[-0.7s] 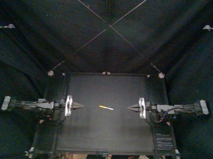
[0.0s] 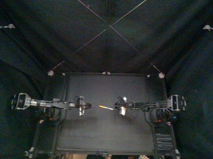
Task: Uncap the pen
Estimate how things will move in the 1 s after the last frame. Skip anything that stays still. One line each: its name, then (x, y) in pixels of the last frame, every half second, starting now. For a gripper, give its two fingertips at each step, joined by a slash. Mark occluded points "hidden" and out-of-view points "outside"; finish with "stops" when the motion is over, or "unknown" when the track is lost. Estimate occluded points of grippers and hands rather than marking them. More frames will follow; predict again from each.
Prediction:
left gripper: (91, 105)/(91, 107) (94, 102)/(94, 110) (97, 103)/(98, 110)
right gripper: (115, 108)/(115, 105) (110, 111)/(111, 106) (109, 110)/(109, 106)

